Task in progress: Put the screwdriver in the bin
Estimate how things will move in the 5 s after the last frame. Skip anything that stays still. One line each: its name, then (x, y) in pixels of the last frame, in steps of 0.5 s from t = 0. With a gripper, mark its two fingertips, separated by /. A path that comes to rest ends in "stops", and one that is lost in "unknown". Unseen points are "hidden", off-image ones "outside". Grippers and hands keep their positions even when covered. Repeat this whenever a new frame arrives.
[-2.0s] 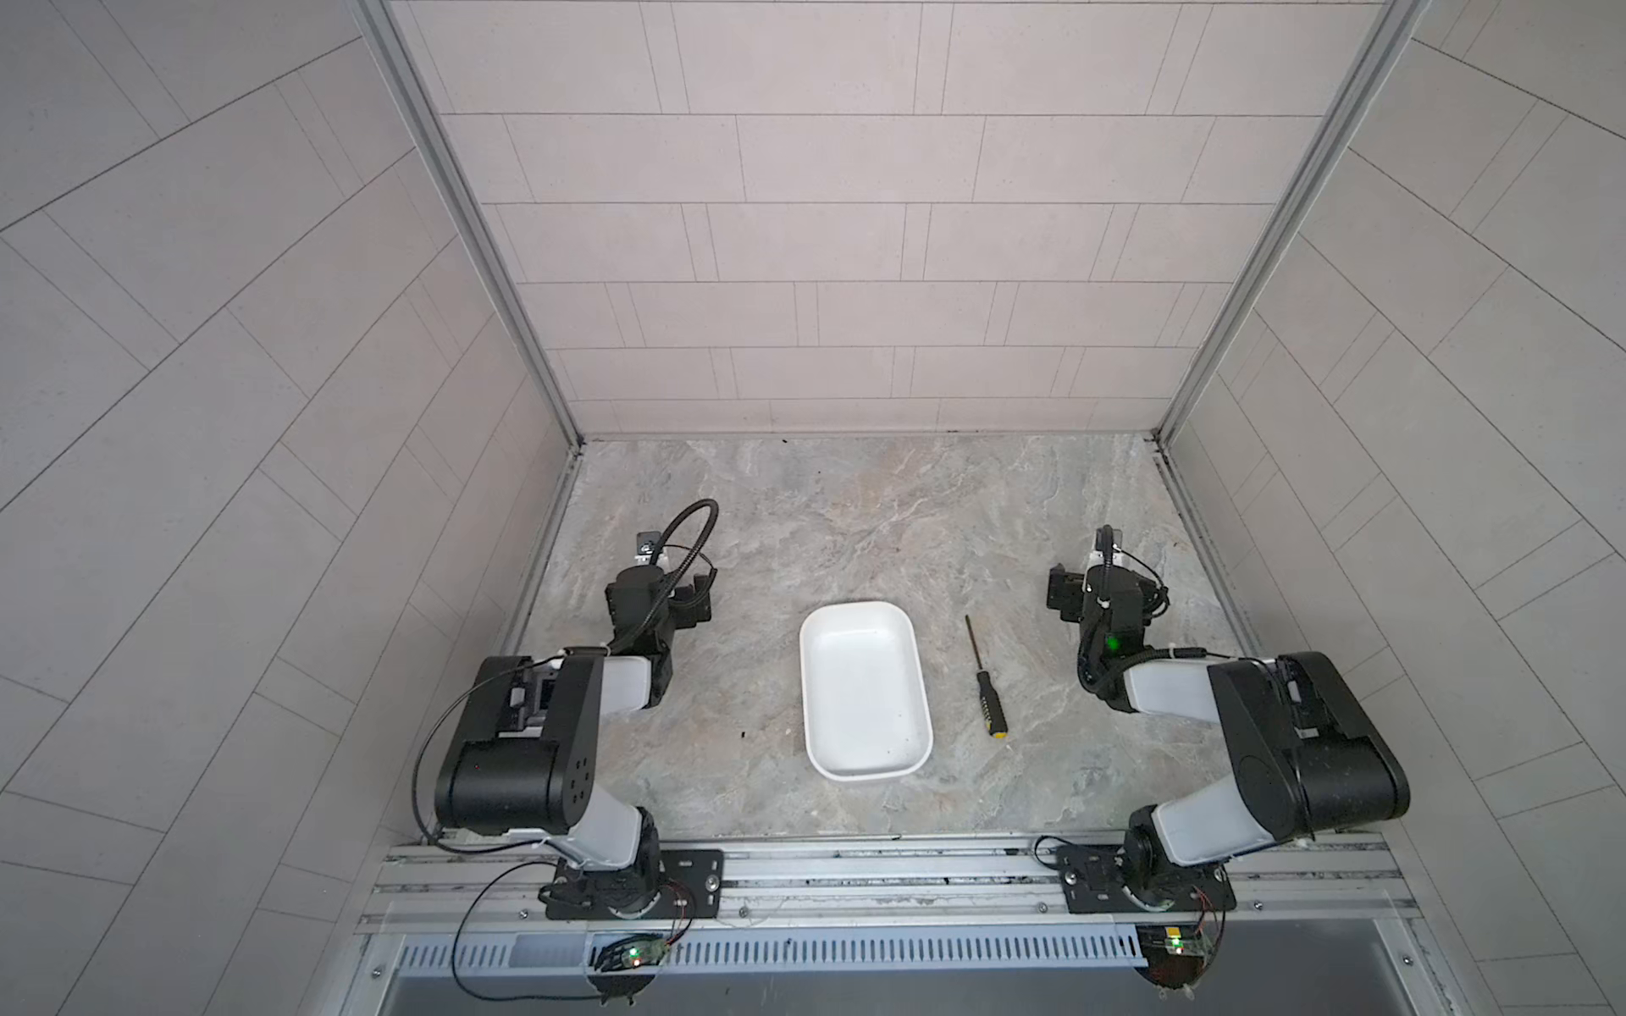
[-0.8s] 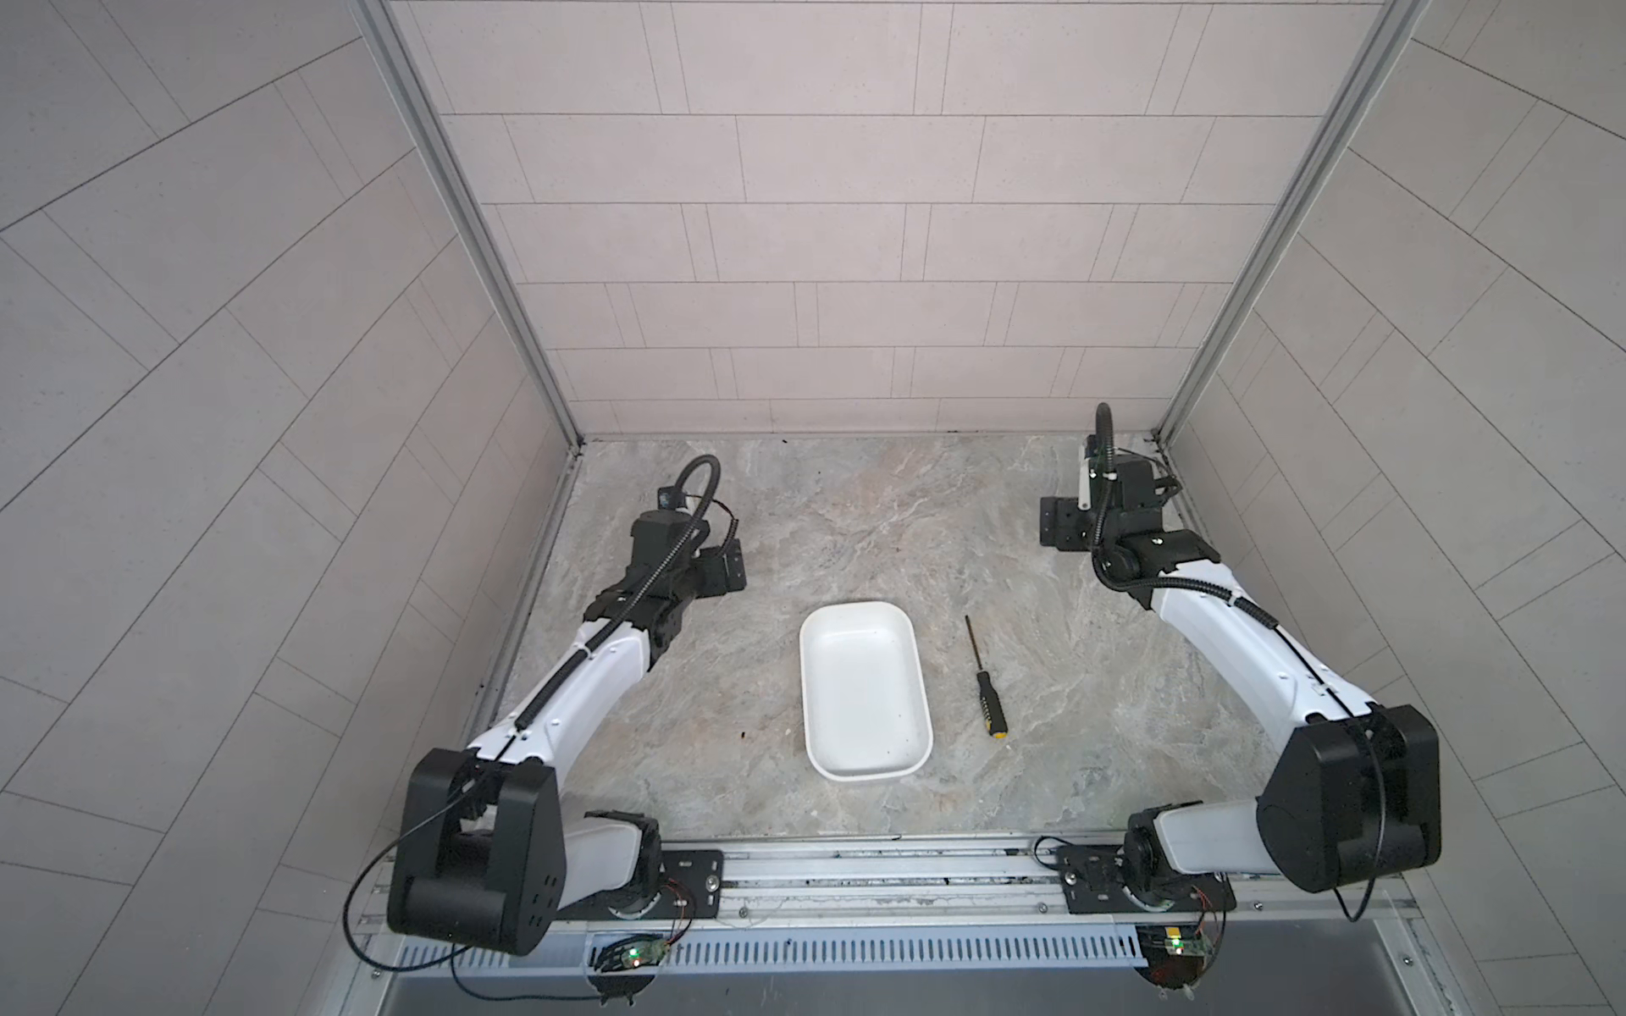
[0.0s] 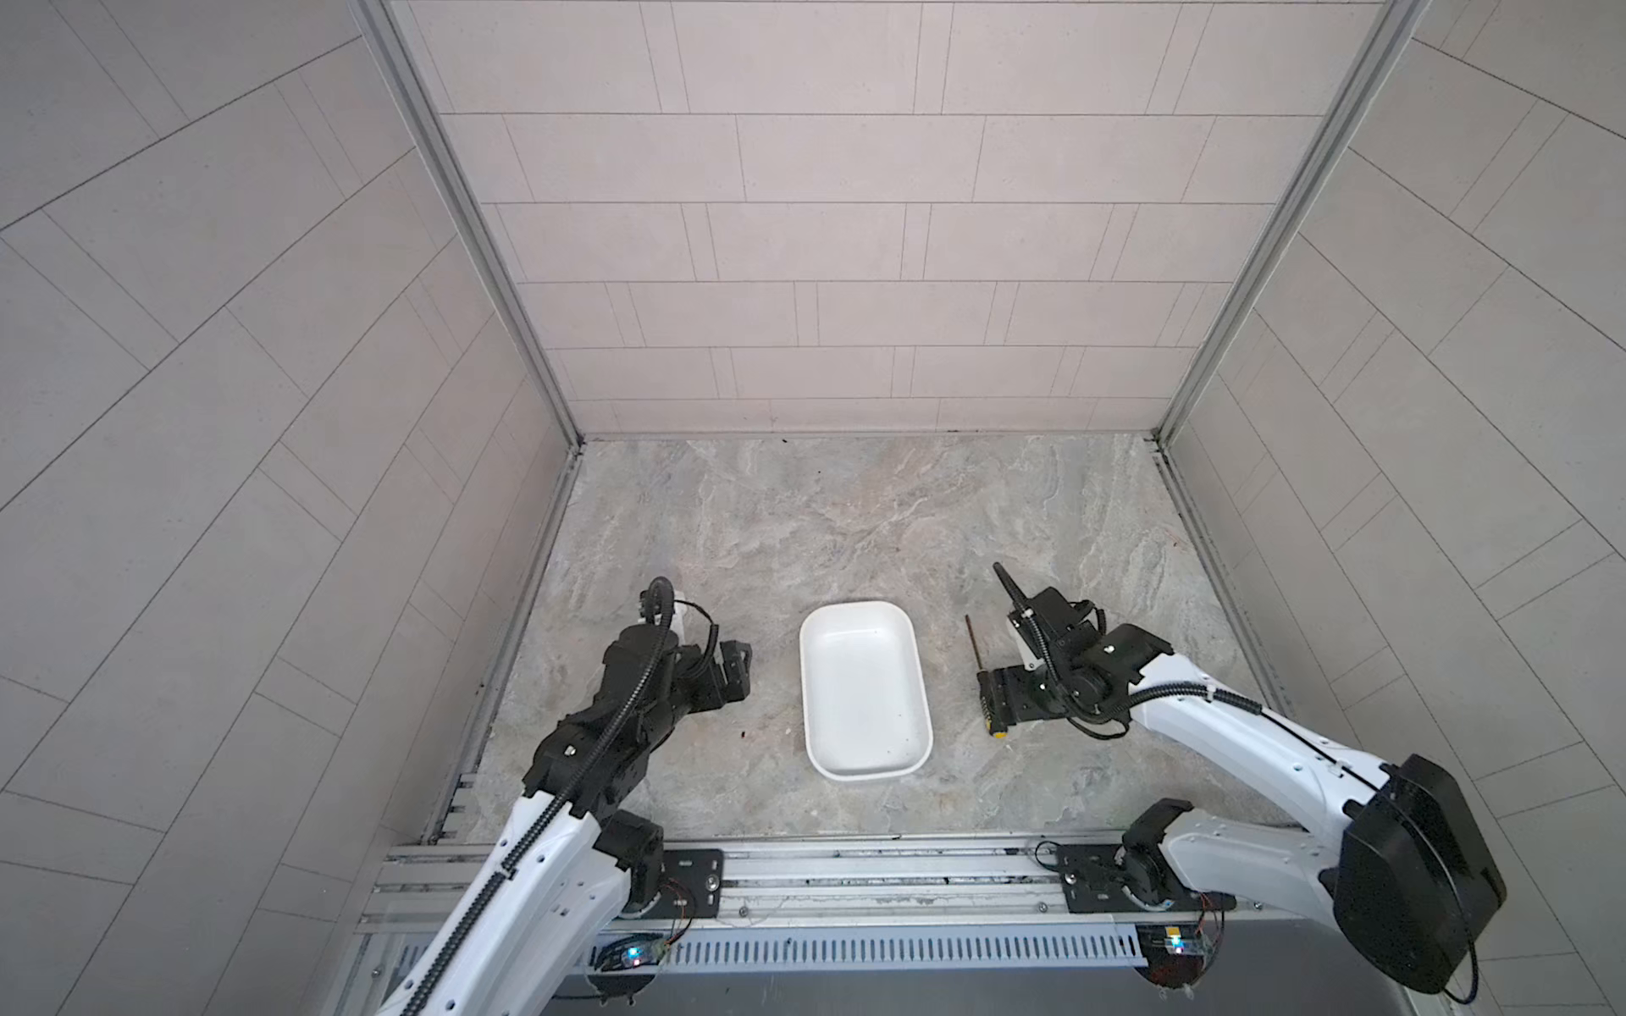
black and yellow screwdriver: (986, 683) (986, 683) (986, 683) (984, 683) (973, 643) (912, 663) (887, 678) (866, 688) stops
left gripper: (696, 678)/(742, 676) (701, 698)/(747, 696) stops
right gripper: (983, 701)/(1026, 691) (981, 706)/(1019, 696) (978, 704)/(1014, 696) (982, 701)/(1003, 696) (973, 677)/(991, 672) (917, 701)/(935, 693) (887, 711)/(905, 704) (864, 719)/(882, 711) (859, 724)/(879, 716) (854, 724)/(884, 715) (868, 701)/(905, 688)

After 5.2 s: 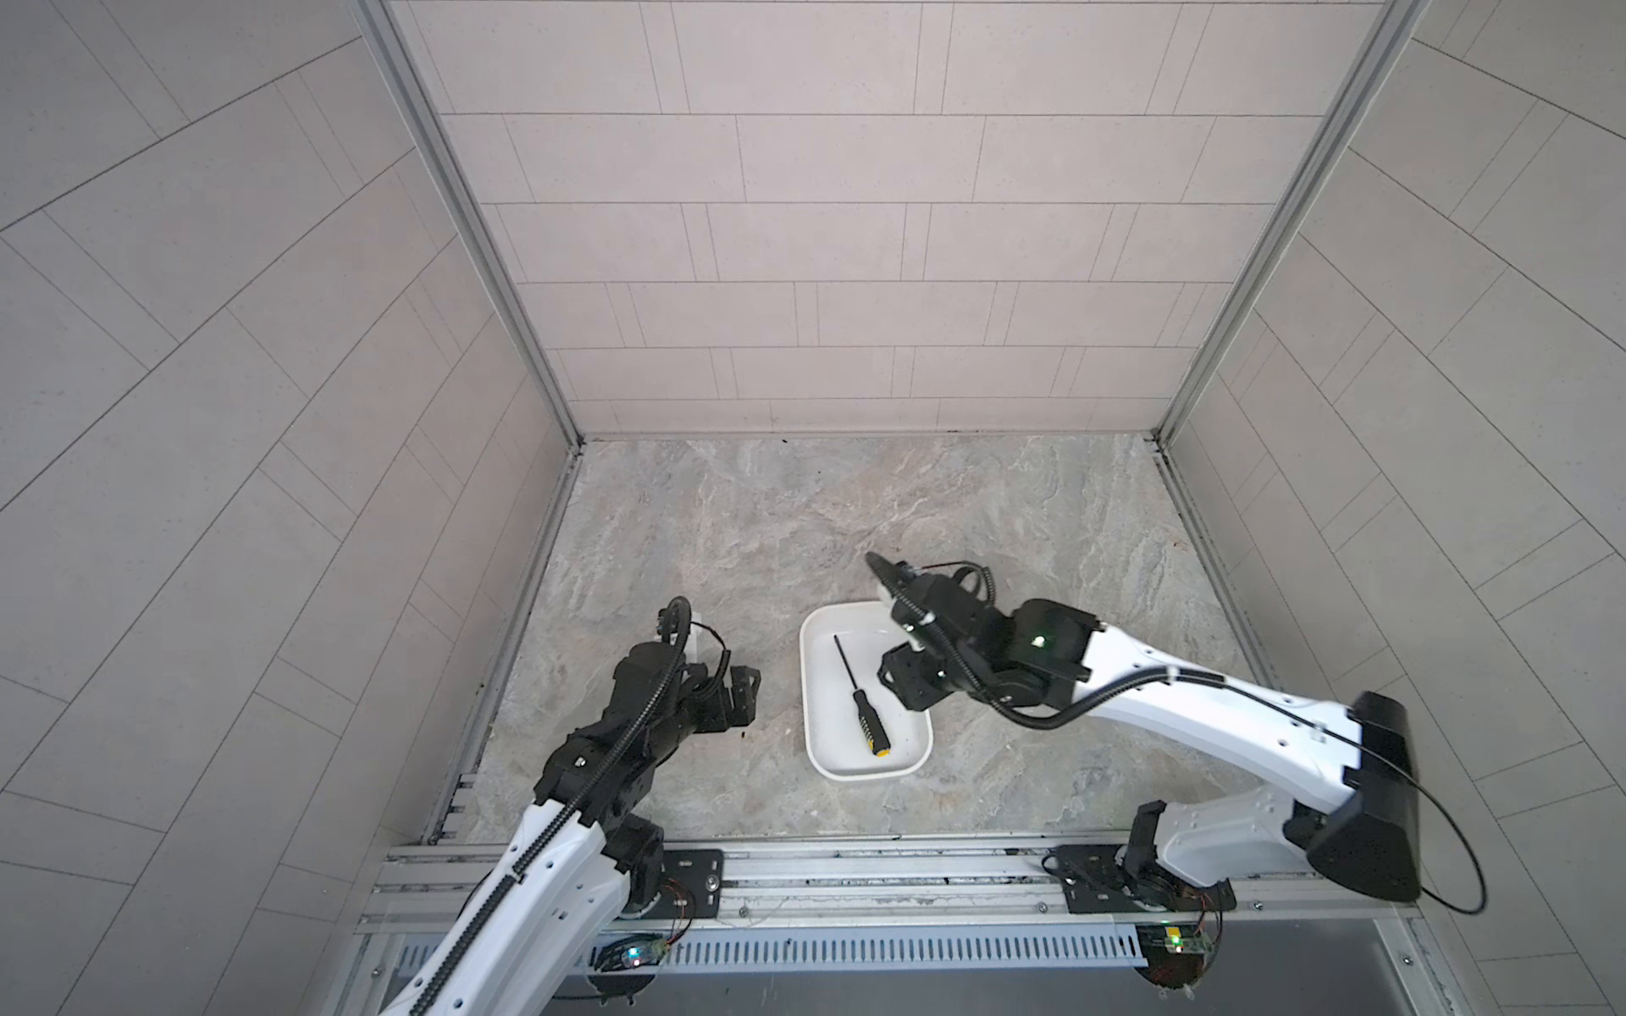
left gripper: (704, 701)/(749, 698) (699, 622)/(744, 617) (676, 597)/(721, 592) (645, 602)/(690, 597) (654, 601)/(700, 596) stops
right gripper: (884, 678)/(922, 663) (1072, 592)/(1115, 592) (1075, 597)/(1098, 599) (1065, 598)/(1082, 601) (1065, 605)/(1082, 607) (1065, 605)/(1082, 607) (1057, 601)/(1091, 606) stops

